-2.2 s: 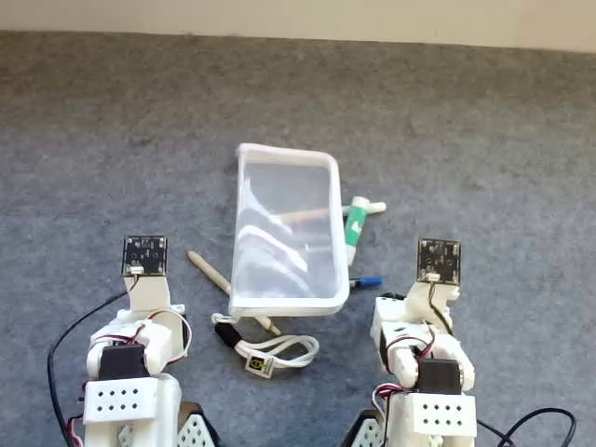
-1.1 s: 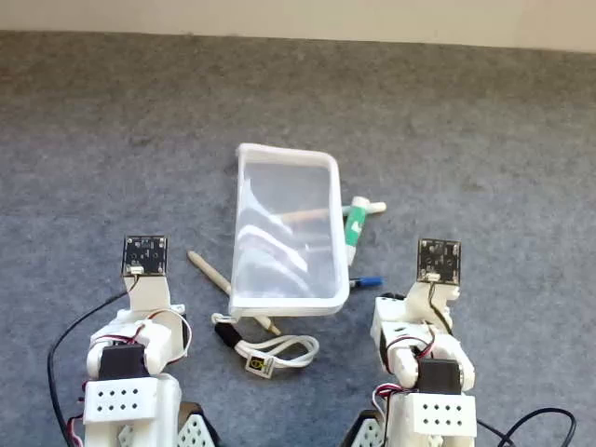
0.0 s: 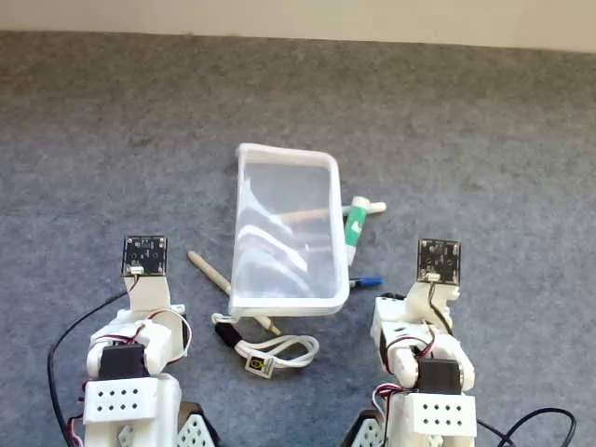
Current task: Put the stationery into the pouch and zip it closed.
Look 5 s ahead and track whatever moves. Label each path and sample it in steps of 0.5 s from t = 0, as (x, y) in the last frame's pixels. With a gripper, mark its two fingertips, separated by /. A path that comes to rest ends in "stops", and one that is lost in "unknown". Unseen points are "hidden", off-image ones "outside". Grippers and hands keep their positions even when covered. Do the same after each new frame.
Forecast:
left gripper: (153, 315)/(162, 315) (153, 315)/(162, 315) (153, 315)/(162, 315) (153, 315)/(162, 315) (153, 315)/(162, 315) (152, 312)/(161, 313) (149, 305)/(159, 308) (141, 305)/(152, 308) (133, 306)/(144, 307) (124, 308)/(135, 307) (116, 309)/(128, 307)
right gripper: (393, 296)/(404, 298) (393, 296)/(404, 298) (393, 296)/(404, 298) (393, 296)/(404, 298) (393, 296)/(404, 298) (393, 296)/(404, 298) (394, 295)/(405, 297) (386, 271)/(398, 271) (360, 264)/(373, 262) (309, 283)/(319, 278) (267, 302)/(276, 295)

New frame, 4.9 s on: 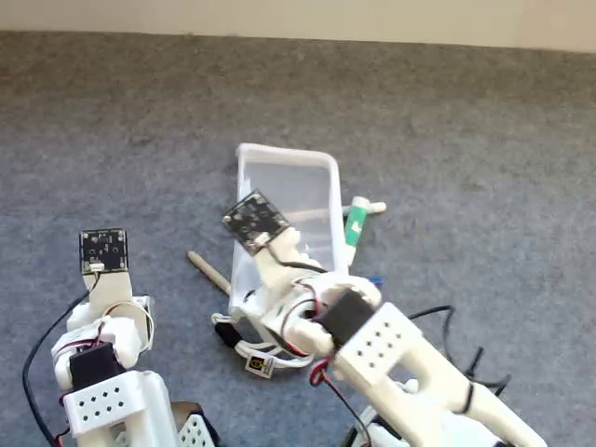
translucent zip pouch with lanyard: (288, 231) (289, 229) (289, 225) (303, 234) (317, 242) (325, 247) (325, 247) (326, 247) (329, 246) (339, 241) (355, 234)
green and white glue stick: (355, 231) (356, 231) (358, 231) (376, 240) (395, 250) (406, 255) (406, 255) (406, 255) (407, 256) (409, 257) (412, 259)
left gripper: (116, 309)/(128, 307) (116, 309)/(128, 307) (116, 309)/(128, 307) (116, 309)/(128, 307) (116, 309)/(128, 307) (108, 311)/(119, 308) (92, 313)/(104, 309) (92, 313)/(104, 309) (92, 313)/(108, 306) (97, 308)/(132, 291) (128, 283)/(189, 277)
right gripper: (267, 298)/(277, 291) (265, 310)/(275, 303) (263, 307)/(272, 300) (277, 304)/(286, 297) (291, 300)/(301, 293) (284, 311)/(295, 302) (251, 347)/(267, 328) (249, 362)/(271, 333) (260, 350)/(270, 340) (268, 330)/(278, 321) (295, 316)/(305, 308)

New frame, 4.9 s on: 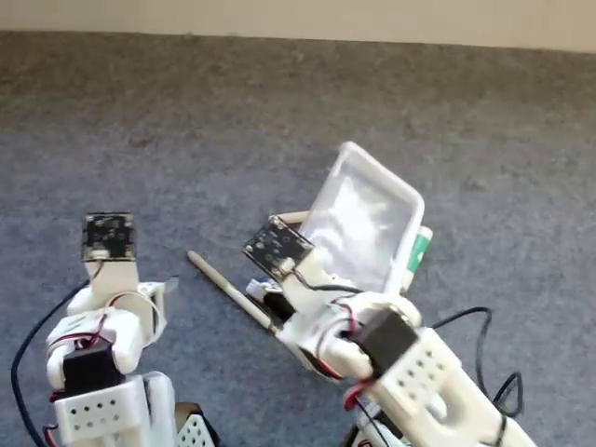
translucent zip pouch with lanyard: (352, 235) (366, 230) (377, 225) (379, 226) (380, 226) (373, 225) (356, 220) (343, 217) (326, 211) (292, 196) (262, 188)
left gripper: (116, 289)/(177, 278) (174, 261)/(235, 270) (225, 238)/(286, 264) (249, 234)/(302, 265) (273, 229)/(319, 266) (278, 225)/(313, 254) (277, 224)/(287, 230) (262, 217)/(271, 223) (245, 213)/(255, 219) (210, 205)/(222, 209) (179, 198)/(190, 201)
right gripper: (291, 320)/(301, 312) (312, 300)/(324, 292) (329, 283)/(343, 276) (329, 283)/(343, 275) (329, 282)/(343, 275) (316, 290)/(330, 281) (315, 291)/(329, 282) (315, 291)/(329, 282) (323, 286)/(337, 277) (342, 265)/(357, 259) (359, 251)/(373, 246)

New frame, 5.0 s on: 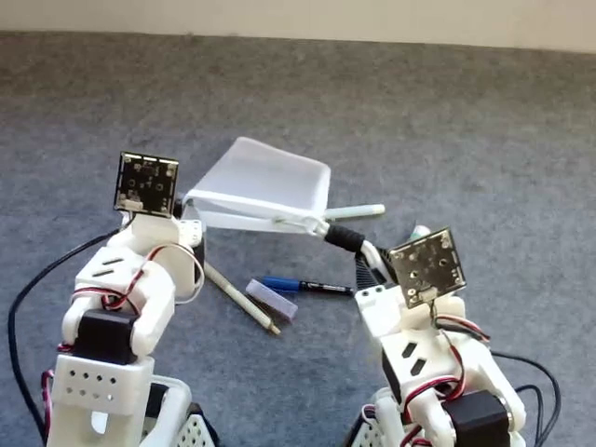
translucent zip pouch with lanyard: (262, 188) (259, 188) (265, 187) (275, 185) (275, 182) (270, 186) (266, 190) (265, 193) (261, 200) (243, 203) (217, 203)
left gripper: (179, 198)/(190, 201) (175, 198)/(187, 201) (174, 199)/(197, 201) (180, 204)/(217, 207) (190, 212)/(225, 216) (186, 208)/(223, 213) (188, 209)/(215, 213) (192, 212)/(206, 214) (188, 213)/(199, 215) (169, 212)/(179, 213) (144, 209)/(154, 209)
right gripper: (359, 251)/(373, 246) (365, 248)/(380, 244) (373, 247)/(389, 242) (373, 246)/(389, 242) (366, 248)/(382, 244) (369, 246)/(385, 242) (370, 245)/(386, 241) (370, 245)/(386, 241) (372, 245)/(396, 241) (374, 245)/(431, 239) (367, 246)/(422, 239)

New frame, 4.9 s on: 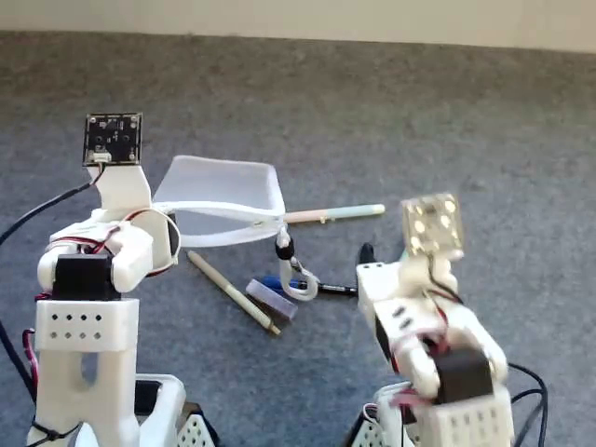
translucent zip pouch with lanyard: (219, 202) (209, 204) (204, 203) stops
pink and mint pen: (327, 214) (327, 214) (327, 214) (327, 214) (327, 214) (326, 219) (328, 223) (331, 220) (343, 213) (349, 212) (360, 204)
left gripper: (146, 209)/(156, 209) (136, 210)/(146, 209) (131, 210)/(142, 209) stops
right gripper: (367, 243)/(424, 236) (369, 250)/(414, 247) (369, 225)/(405, 236) (367, 204)/(397, 226) (363, 199)/(389, 221) (361, 202)/(377, 218) (363, 194)/(372, 205) (366, 188)/(376, 201) (380, 181)/(390, 193) (389, 179)/(401, 189) (400, 169)/(413, 179)

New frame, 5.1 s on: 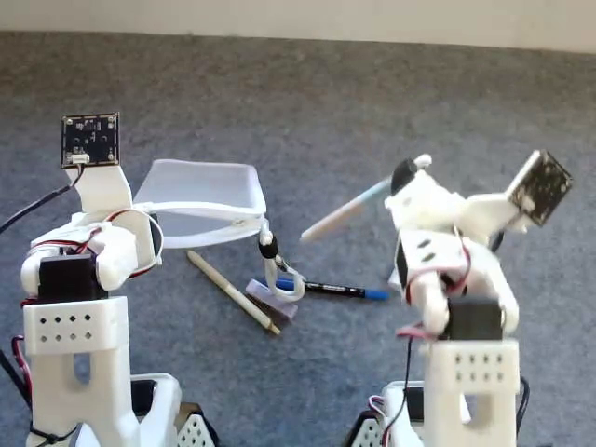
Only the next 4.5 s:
pink and mint pen: (366, 198) (338, 201) (281, 216) (242, 207) (216, 189) (207, 197) (203, 197) (199, 197) stops
right gripper: (403, 162)/(418, 171) (365, 170)/(388, 174) (300, 194)/(330, 188) (266, 190)/(301, 180) (216, 167)/(241, 156) (202, 169)/(223, 159) (201, 199)/(219, 185) (200, 229)/(215, 211) (207, 250)/(220, 229) (245, 234)/(262, 213)

